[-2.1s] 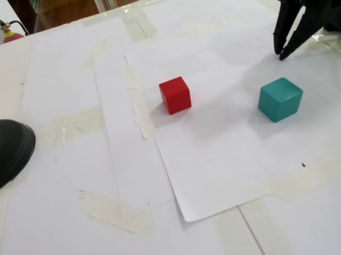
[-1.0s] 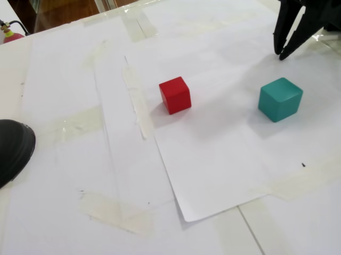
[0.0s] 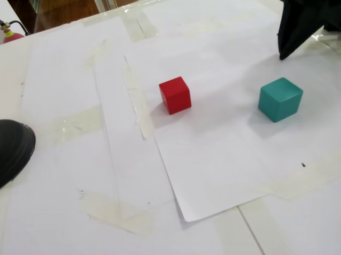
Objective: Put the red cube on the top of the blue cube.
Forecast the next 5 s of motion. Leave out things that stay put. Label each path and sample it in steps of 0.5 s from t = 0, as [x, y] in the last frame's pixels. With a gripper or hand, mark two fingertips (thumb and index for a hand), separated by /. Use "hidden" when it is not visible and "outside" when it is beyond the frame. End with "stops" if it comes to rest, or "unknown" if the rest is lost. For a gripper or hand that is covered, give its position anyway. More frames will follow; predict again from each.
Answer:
black robot gripper: [281, 55]/[282, 59] [279, 33]/[280, 36] [273, 0]/[275, 1] [240, 0]/[242, 1] [233, 10]/[234, 11] [220, 26]/[222, 29] [220, 46]/[222, 51] [216, 44]/[218, 48] [208, 54]/[210, 58] [183, 65]/[184, 70] [176, 70]/[177, 76]

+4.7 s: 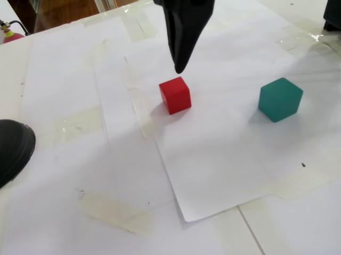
red cube: [175, 96] [175, 96] [175, 96] [175, 96] [175, 96] [175, 96] [175, 96] [177, 98] [182, 92] [195, 50] [229, 19]
black robot gripper: [177, 67]/[178, 73] [175, 72]/[176, 78] [166, 66]/[177, 82] [162, 66]/[177, 88] [163, 76]/[179, 99] [167, 84]/[184, 107] [169, 89]/[184, 112] [171, 93]/[184, 114] [176, 88]/[189, 108] [188, 46]/[203, 66] [219, 16]/[240, 33]

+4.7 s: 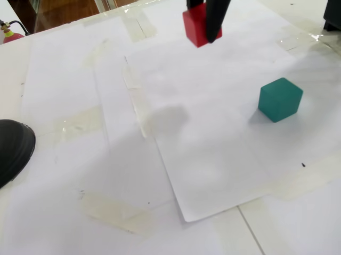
red cube: [202, 25] [247, 15] [291, 4] [310, 1] [308, 15] [301, 37] [298, 50] [295, 59] [292, 65] [289, 73] [287, 77]
black robot gripper: [194, 21]/[211, 41] [235, 12]/[260, 28] [276, 4]/[309, 14] [293, 0]/[331, 14] [290, 11]/[327, 33] [283, 33]/[317, 57] [279, 45]/[313, 70] [276, 54]/[308, 78] [273, 60]/[304, 84] [271, 67]/[300, 92] [268, 71]/[298, 96]

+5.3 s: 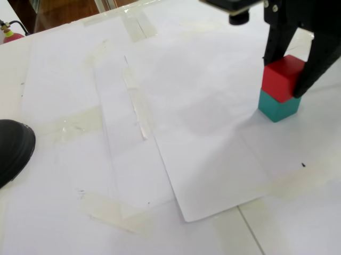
red cube: [286, 78] [286, 78] [286, 78] [286, 78] [286, 78] [286, 78] [286, 78] [286, 78] [278, 68] [251, 88] [249, 113]
teal blue cube: [280, 99] [280, 99] [280, 99] [280, 99] [280, 99] [280, 99] [280, 99] [280, 99] [280, 99] [280, 99] [231, 87]
black robot gripper: [267, 72]/[296, 97] [261, 69]/[297, 98] [255, 66]/[297, 98] [254, 66]/[304, 102] [256, 66]/[314, 109] outside outside [294, 17]/[295, 21] [294, 28]/[296, 32] [295, 35]/[296, 39] [295, 35]/[296, 39]
human hand: outside outside outside outside outside outside outside outside [274, 75]/[243, 56] [253, 102]/[225, 82] [222, 95]/[198, 78]

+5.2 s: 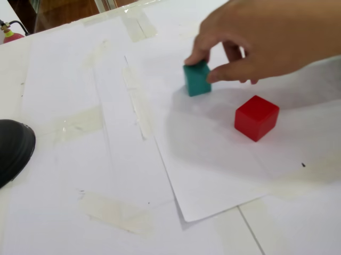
red cube: [257, 118] [257, 118] [257, 118] [257, 118] [257, 118] [257, 118] [257, 118] [257, 118] [257, 118] [257, 118] [253, 105]
teal blue cube: [198, 78] [187, 76] [187, 76] [187, 76] [187, 76] [187, 76] [187, 76] [187, 76] hidden [187, 76] [187, 76]
black robot gripper: [295, 35]/[296, 39] [295, 35]/[296, 39] outside outside outside [314, 56]/[319, 63] [281, 81]/[298, 92] [249, 88]/[284, 108] [236, 98]/[278, 124] [234, 106]/[277, 135] [234, 98]/[272, 124]

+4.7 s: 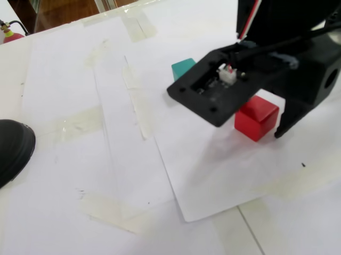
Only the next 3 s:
red cube: [257, 118] [251, 97] [245, 76] [224, 45] [190, 16] [177, 20] [175, 29]
black robot gripper: [236, 109]/[277, 137] [232, 90]/[268, 115] [228, 71]/[259, 93] [210, 42]/[236, 62] [182, 13]/[200, 34] [171, 16]/[186, 36] [168, 25]/[183, 45]

